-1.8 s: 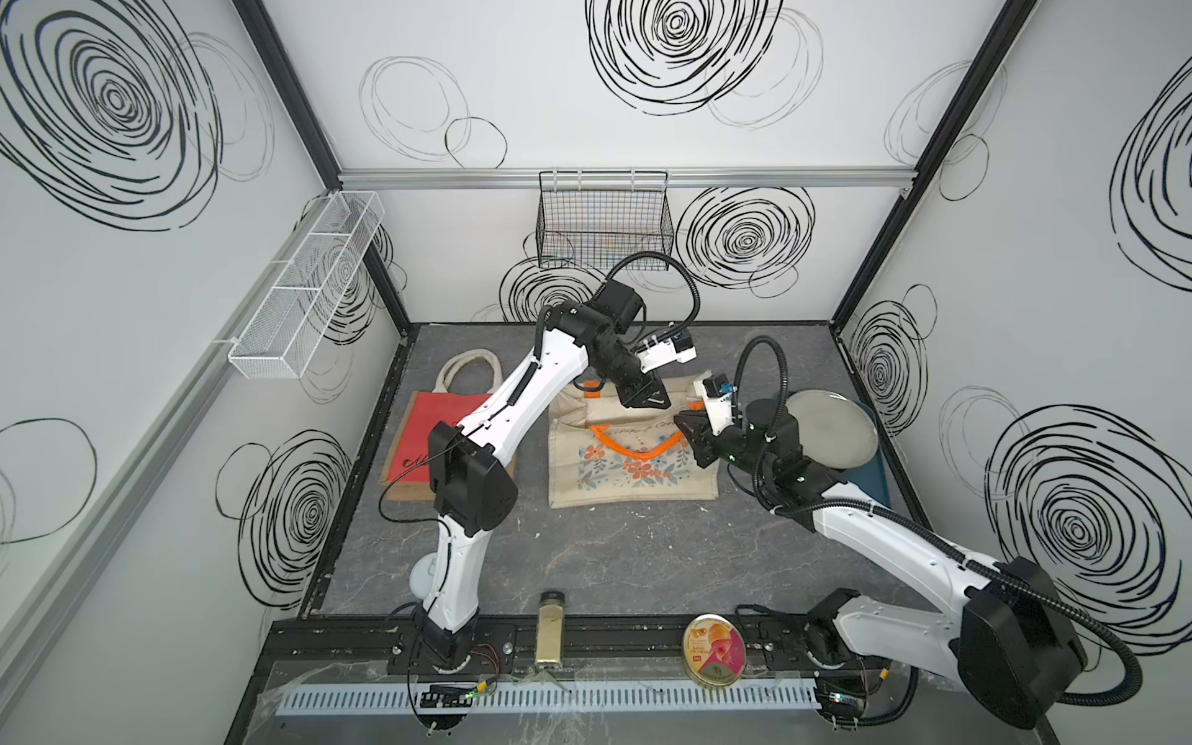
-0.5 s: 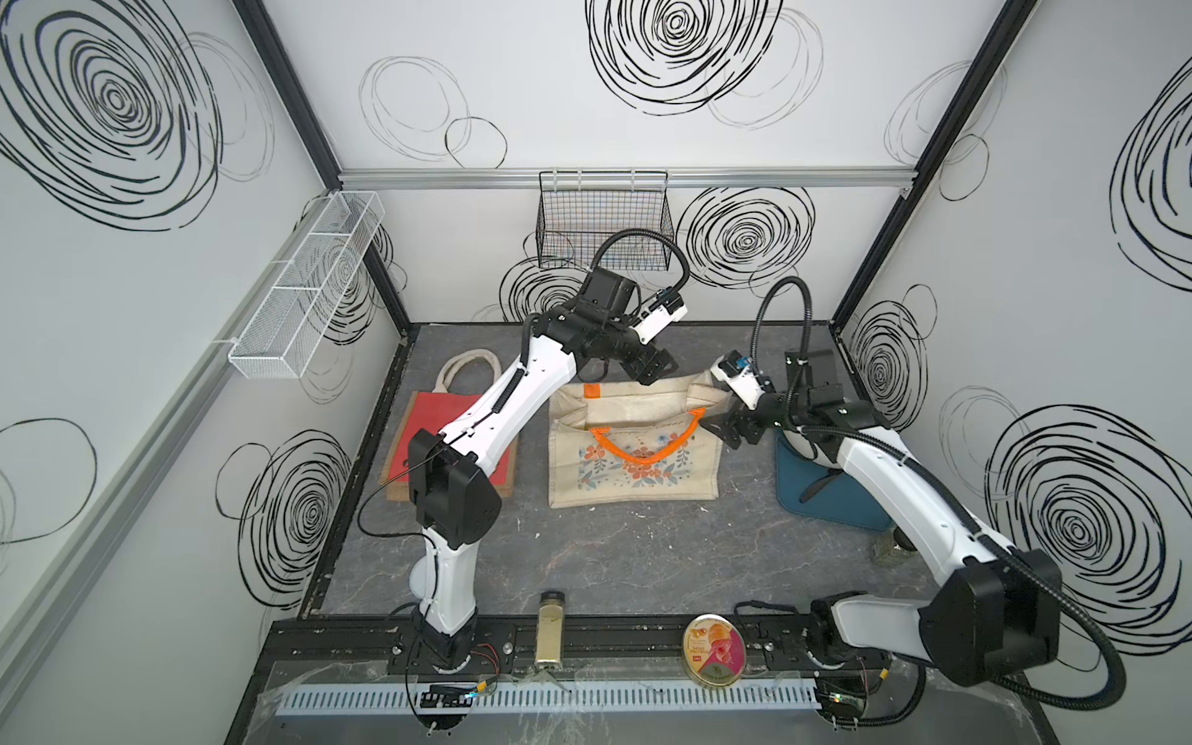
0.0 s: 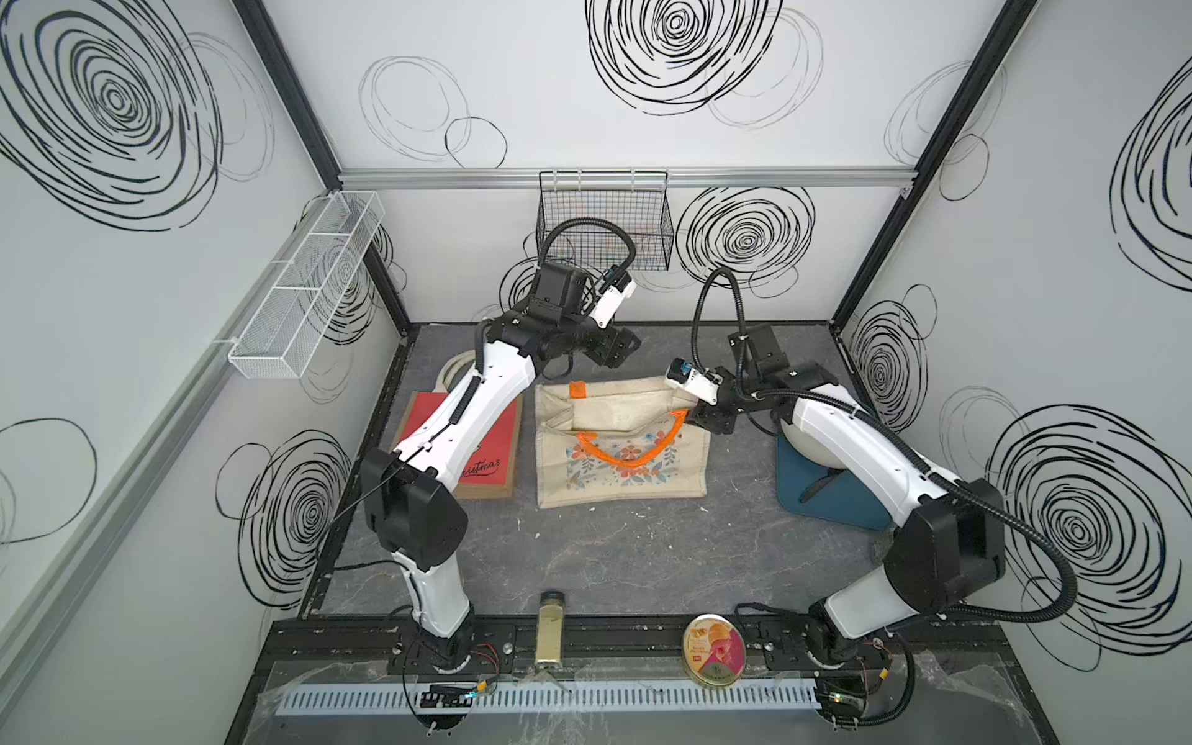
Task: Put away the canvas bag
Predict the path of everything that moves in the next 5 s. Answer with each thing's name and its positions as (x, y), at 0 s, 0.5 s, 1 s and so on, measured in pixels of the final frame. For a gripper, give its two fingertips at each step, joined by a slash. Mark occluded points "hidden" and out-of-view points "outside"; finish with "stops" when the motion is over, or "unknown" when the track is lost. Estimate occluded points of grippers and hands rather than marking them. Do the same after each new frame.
robot's left gripper: (614, 325)/(640, 343) (621, 324)/(648, 353) (669, 391)/(680, 421) (677, 412)/(681, 435) (680, 430)/(687, 449) (680, 415)/(681, 417) (667, 414)/(668, 416) (665, 421)/(666, 423) (660, 407)/(661, 409) (658, 403)/(659, 405) (648, 398)/(649, 399)
robot's right gripper: (682, 420)/(689, 397) (670, 449)/(671, 446) (685, 447)/(686, 444) (697, 441)/(698, 438) (696, 436)/(698, 433) (710, 421)/(725, 400) (698, 436)/(721, 401) (674, 424)/(681, 409) (674, 448)/(692, 417) (679, 427)/(681, 424) (673, 430)/(678, 423)

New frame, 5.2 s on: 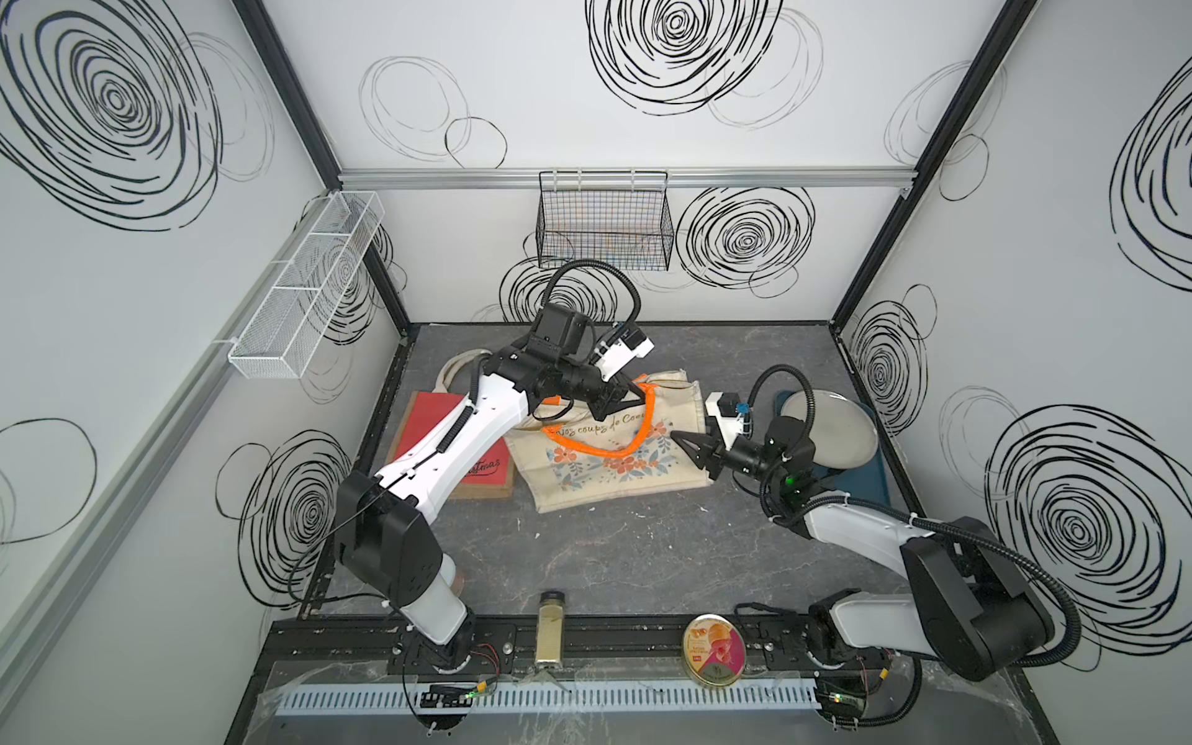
robot's right gripper: (670, 435)/(679, 423) (673, 434)/(676, 430) (689, 425)/(712, 418) (729, 423)/(762, 420) (726, 458)/(754, 454) (685, 472)/(704, 461) (667, 467)/(675, 457) (672, 476)/(688, 459) (662, 484)/(672, 472) (669, 477)/(672, 471) (692, 459)/(721, 438)

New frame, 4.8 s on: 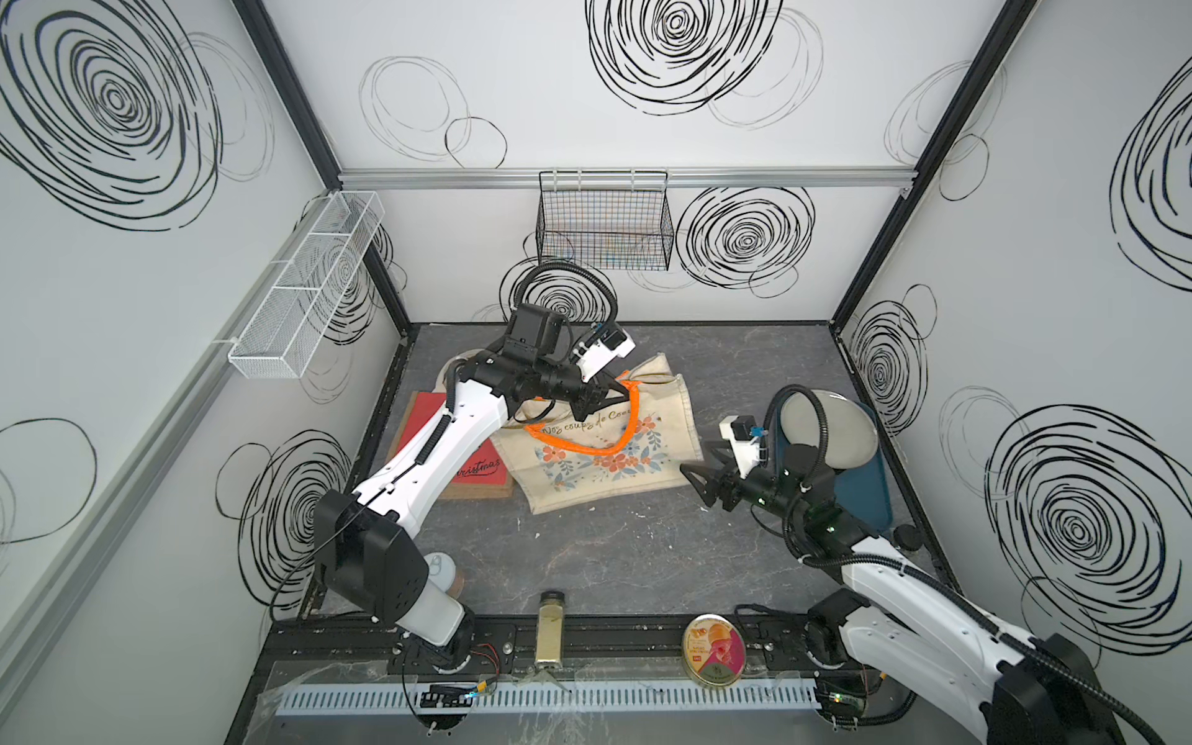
floral canvas bag with orange handles: (598, 436) (602, 441) (602, 440) (602, 441) (606, 436) (605, 432) (624, 426) (647, 425) stops
robot's left gripper: (631, 394)/(632, 396) (639, 401)/(640, 403) (635, 395)/(636, 397) (636, 391)/(637, 393) (637, 389)/(638, 390) (636, 388)/(638, 389) (594, 339)/(637, 356) (542, 386)/(584, 386) (576, 422)/(600, 424) (552, 421)/(586, 414) (574, 432)/(596, 426)
robot's right gripper: (681, 466)/(704, 446) (685, 433)/(706, 409) (668, 440)/(669, 438) (661, 455)/(678, 435) (664, 455)/(677, 441) (666, 457)/(670, 453) (671, 468)/(672, 467) (699, 462)/(700, 463) (701, 462)/(703, 463) (701, 442)/(702, 442) (699, 449)/(700, 449)

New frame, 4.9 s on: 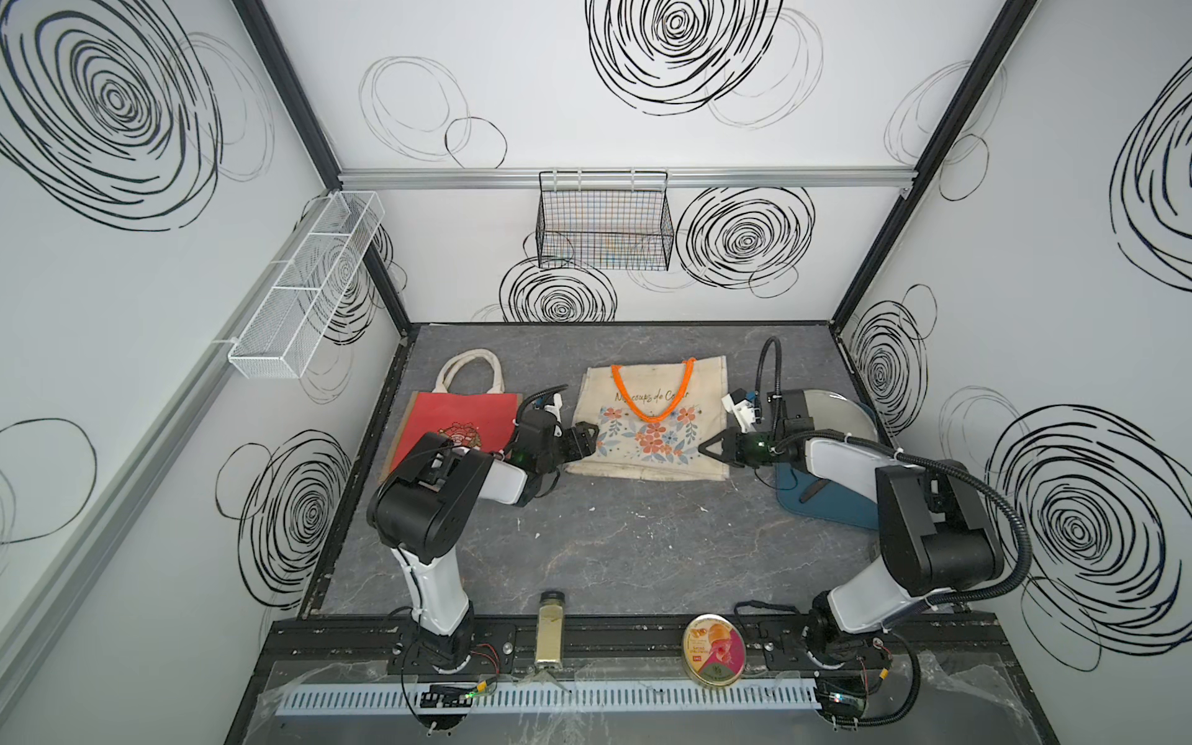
floral canvas bag with orange handles: (650, 419) (643, 406) (633, 404) (637, 435) (641, 466) (636, 465) (631, 464) (639, 378) (630, 455) (629, 482) (629, 482)
robot's left gripper: (573, 432)/(598, 426) (585, 403)/(587, 402) (572, 405)/(573, 404) (571, 453)/(573, 452) (541, 470)/(575, 458) (552, 442)/(590, 429) (583, 448)/(584, 448) (592, 358)/(593, 357) (571, 455)/(574, 454) (544, 419)/(580, 408) (585, 459)/(614, 439)
robot's right gripper: (699, 449)/(700, 450) (697, 422)/(698, 422) (682, 430)/(683, 431) (689, 483)/(698, 487) (698, 493)/(719, 500) (698, 452)/(722, 461) (696, 456)/(697, 456) (698, 377)/(699, 377) (693, 464)/(694, 464) (700, 471)/(701, 471) (698, 472)/(699, 472)

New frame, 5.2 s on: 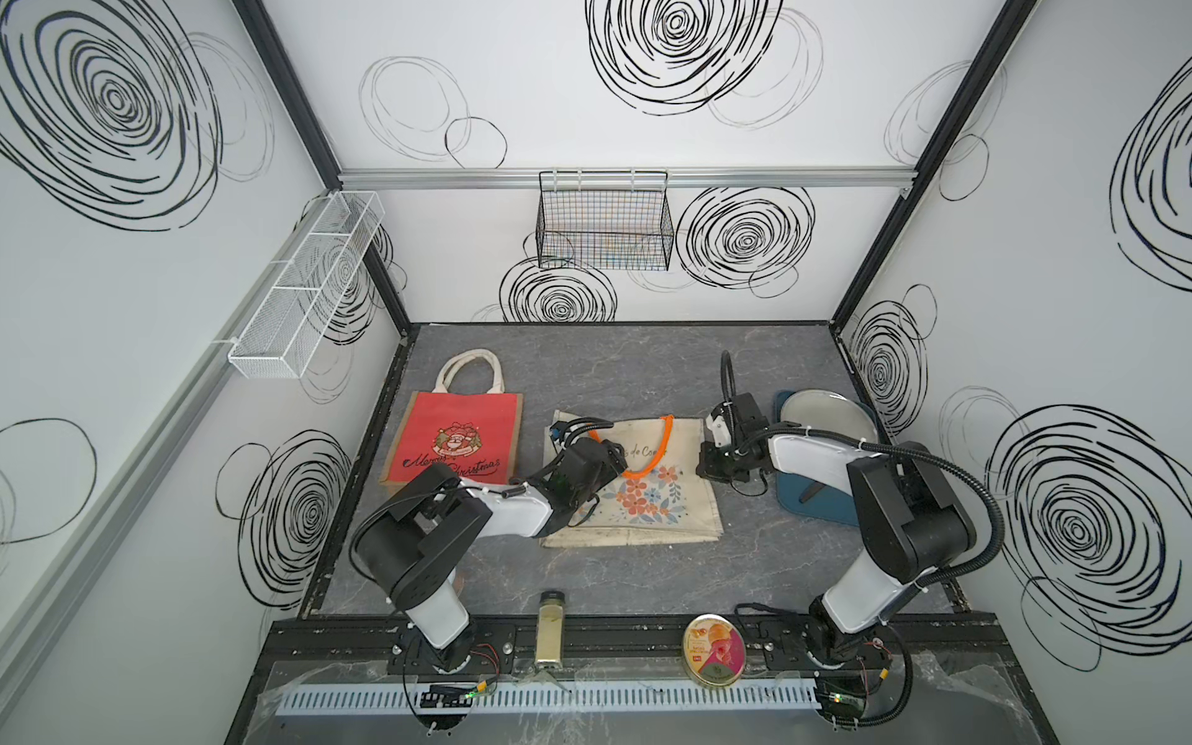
robot's left gripper: (601, 462)/(622, 445) (631, 425)/(636, 421) (606, 365)/(630, 348) (579, 440)/(594, 434) (572, 502)/(579, 497) (573, 496)/(576, 492) (562, 492)/(565, 489) (556, 487)/(565, 480) (504, 429)/(542, 407) (458, 426)/(505, 415) (438, 431)/(485, 422)
robot's right gripper: (697, 472)/(699, 473) (698, 473)/(700, 473) (697, 472)/(703, 473) (673, 456)/(702, 455) (610, 522)/(614, 521) (658, 519)/(658, 519) (689, 515)/(689, 515) (708, 505)/(709, 505) (721, 437)/(761, 448) (779, 425)/(825, 436) (777, 431)/(822, 441)

